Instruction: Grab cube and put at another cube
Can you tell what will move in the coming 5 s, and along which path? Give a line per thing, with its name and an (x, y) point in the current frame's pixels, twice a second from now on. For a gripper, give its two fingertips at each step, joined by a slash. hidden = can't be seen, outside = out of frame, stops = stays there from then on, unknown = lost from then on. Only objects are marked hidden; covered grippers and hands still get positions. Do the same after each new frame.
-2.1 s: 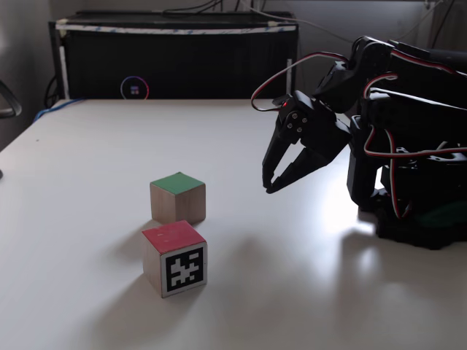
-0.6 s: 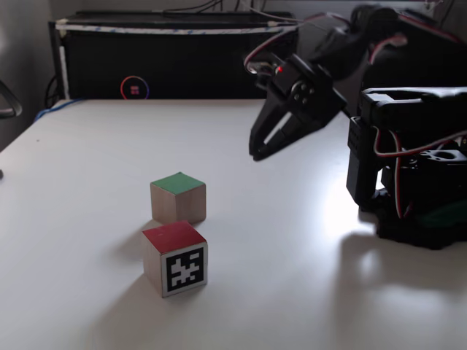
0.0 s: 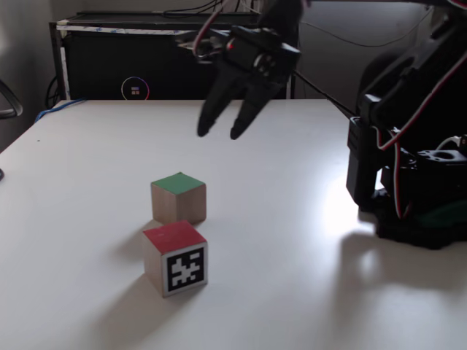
wooden cube with green top: (178, 199) (178, 199) (178, 199) (178, 199) (178, 199) (179, 199) (183, 195) (193, 185) (202, 175) (207, 169) (195, 183)
gripper: (232, 140)/(200, 139) (214, 142)/(175, 151) (205, 162)/(164, 172) (201, 172)/(156, 184) (201, 182)/(156, 197) (198, 195)/(155, 212) (195, 201)/(164, 213) (195, 198)/(166, 209) (205, 168)/(174, 175) (228, 170)/(196, 179) (215, 185)/(181, 197)

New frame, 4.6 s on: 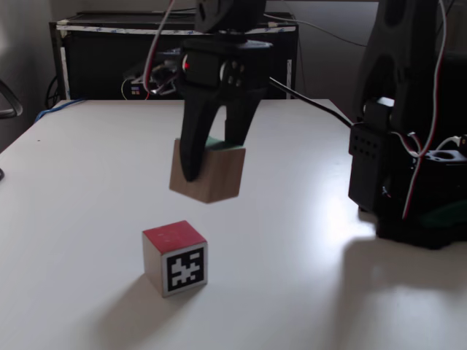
wooden cube with green top: (207, 169) (193, 185) (179, 202) (176, 207) (175, 209) (175, 208) (174, 207) (174, 209) stops
gripper: (227, 172)/(195, 181) (213, 187)/(178, 199) (201, 202)/(164, 215) (196, 207)/(159, 221) (197, 208)/(160, 222) (196, 204)/(159, 218) (197, 204)/(158, 220) (200, 198)/(148, 218) (245, 74)/(193, 46) (254, 65)/(241, 47) (253, 174)/(253, 174)

